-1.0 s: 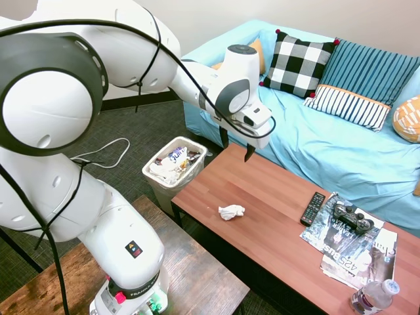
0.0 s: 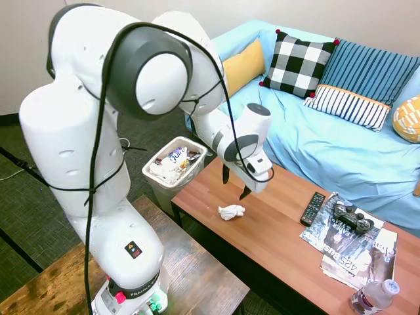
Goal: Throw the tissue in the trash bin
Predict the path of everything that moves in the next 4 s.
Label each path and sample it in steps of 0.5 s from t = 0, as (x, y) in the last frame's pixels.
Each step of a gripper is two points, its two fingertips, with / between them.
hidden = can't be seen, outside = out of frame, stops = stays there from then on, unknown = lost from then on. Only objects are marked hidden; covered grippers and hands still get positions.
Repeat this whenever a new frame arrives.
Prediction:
crumpled white tissue: (231, 212) (231, 212) (231, 212) (231, 211) (223, 204) (216, 197) (186, 168) (172, 159) (169, 162)
gripper: (242, 195)/(228, 181) (235, 214)/(223, 199) (234, 221)/(223, 206) (232, 218)/(223, 206) (228, 212)/(224, 207) (218, 202)/(218, 202) (191, 172)/(191, 172) (177, 155)/(177, 155) (173, 158)/(173, 158)

